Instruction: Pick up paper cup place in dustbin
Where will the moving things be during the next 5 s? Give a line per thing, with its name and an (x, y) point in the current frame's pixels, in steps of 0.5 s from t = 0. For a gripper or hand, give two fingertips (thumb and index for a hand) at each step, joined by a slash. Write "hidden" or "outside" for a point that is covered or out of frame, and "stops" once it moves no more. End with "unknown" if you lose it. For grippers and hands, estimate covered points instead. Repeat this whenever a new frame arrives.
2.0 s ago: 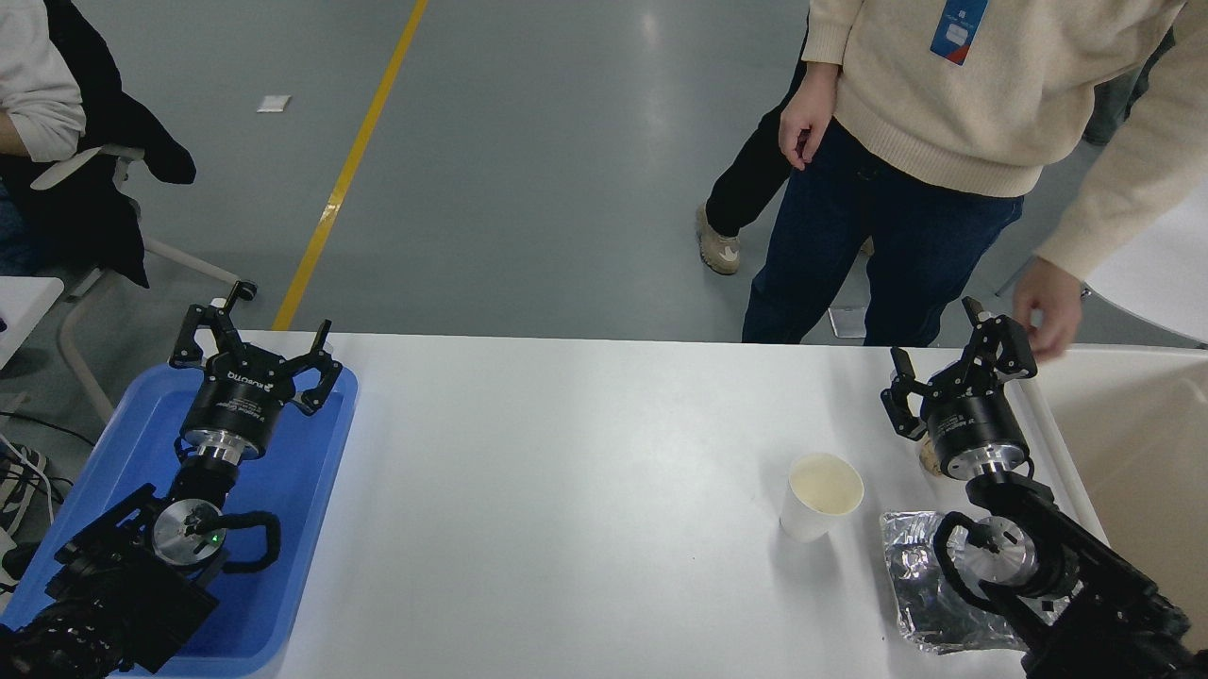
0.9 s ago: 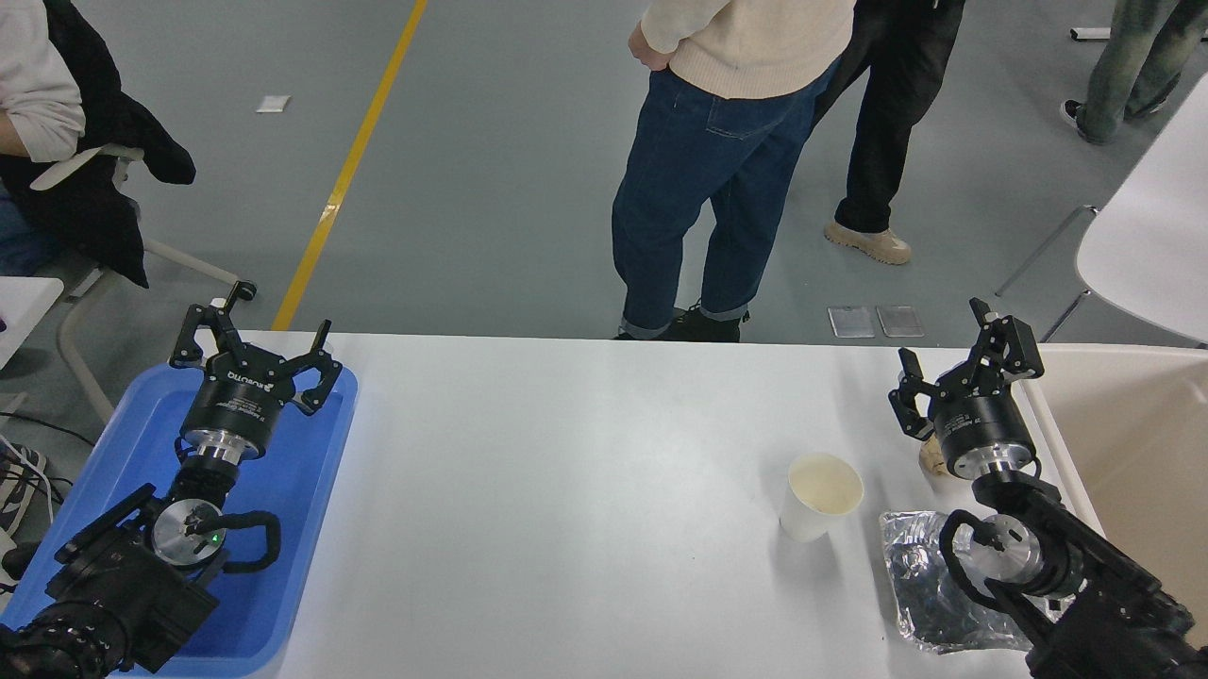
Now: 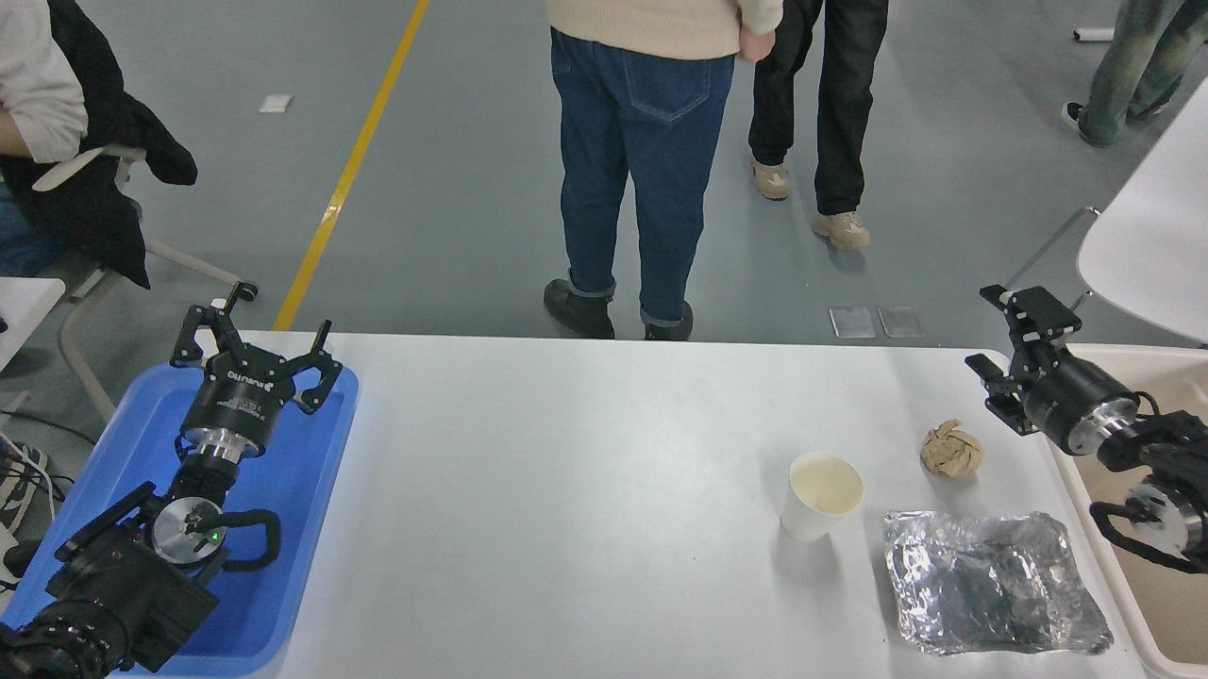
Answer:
left hand: (744, 49)/(753, 58) (719, 98)/(710, 109) (674, 73)/(666, 86) (531, 41)/(524, 54) (480, 36)/(473, 50) (464, 52)/(455, 63) (452, 58)/(444, 69) (451, 57)/(444, 68) (447, 55)/(440, 66) (427, 49)/(421, 60) (388, 27)/(380, 38)
robot's right gripper: (983, 295)/(964, 359) (964, 307)/(997, 361) (970, 351)/(1039, 394) (960, 313)/(1054, 321) (924, 282)/(1020, 274) (884, 366)/(970, 360) (845, 437)/(923, 442) (845, 442)/(918, 449) (825, 467)/(894, 470) (821, 476)/(884, 478) (858, 492)/(858, 492)

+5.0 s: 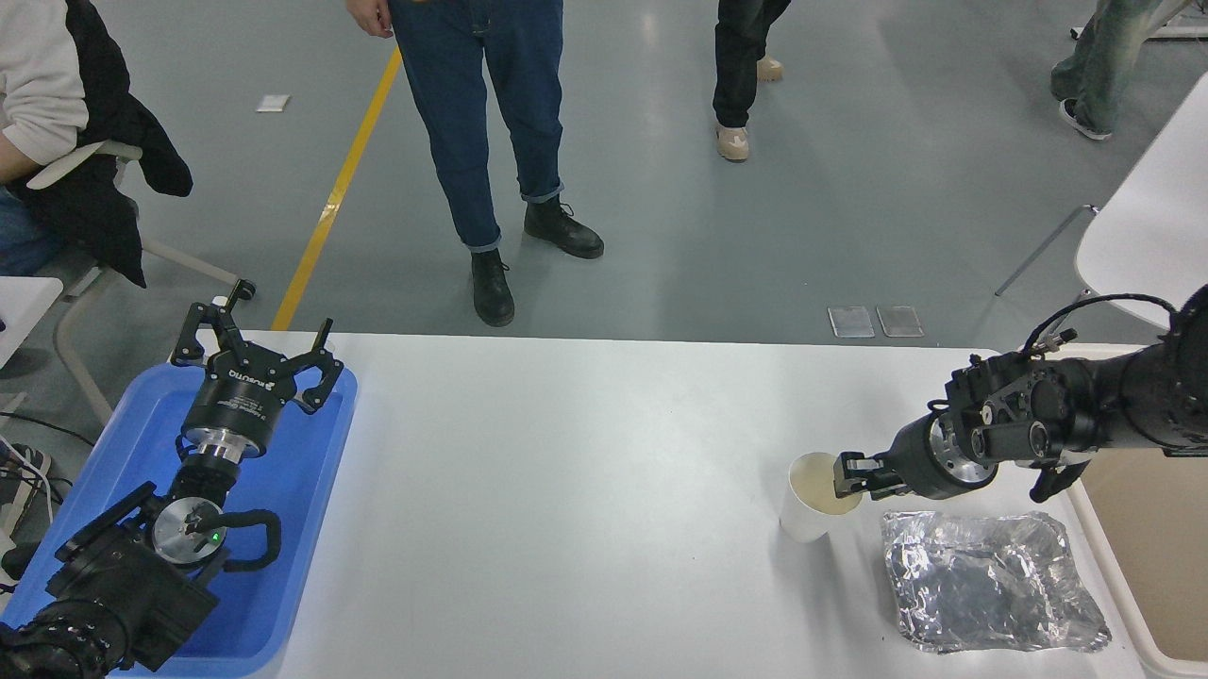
white paper cup: (821, 496) (833, 489) (872, 432) (928, 337) (982, 267) (1074, 295) (1204, 395) (1205, 444) (1206, 490) hidden (1197, 500)
robot's right gripper: (858, 492)/(858, 492) (861, 496)/(861, 496) (899, 454)/(899, 454) (978, 335)/(978, 335) (1025, 265)/(1025, 265) (1181, 301)/(1181, 301) outside outside outside outside outside

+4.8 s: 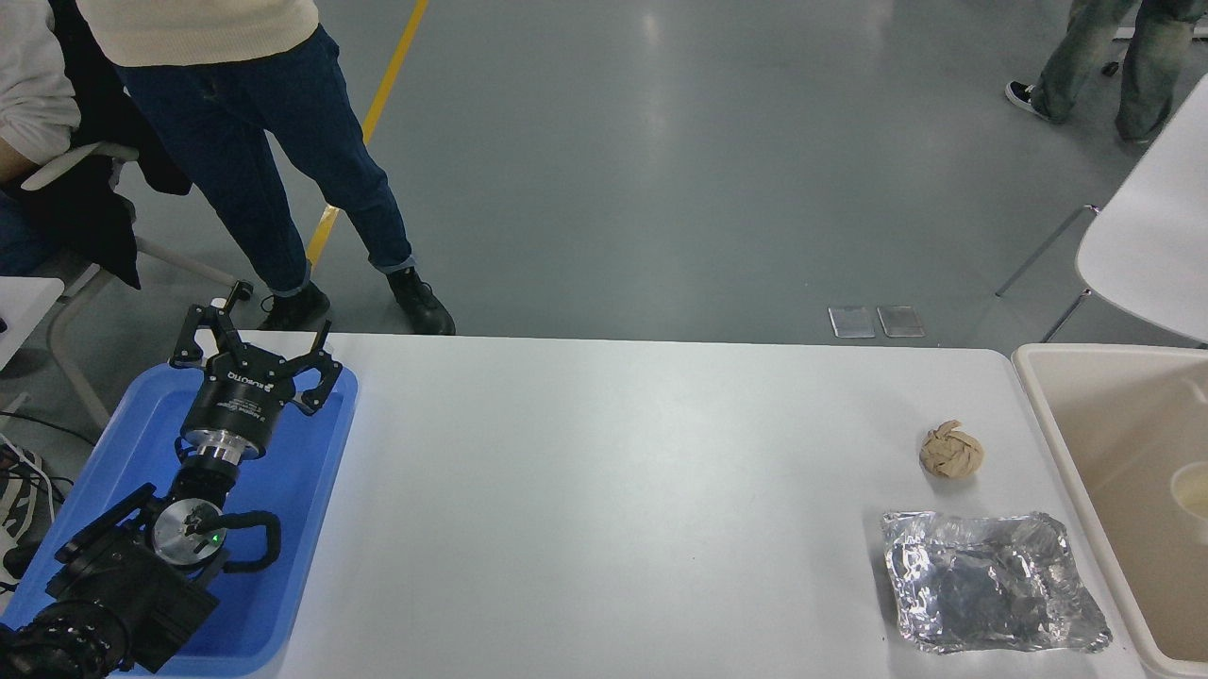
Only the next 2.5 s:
robot's right gripper: outside outside outside (1152, 417)/outside (1080, 428)/(1194, 442) (1026, 317)/(1144, 309)

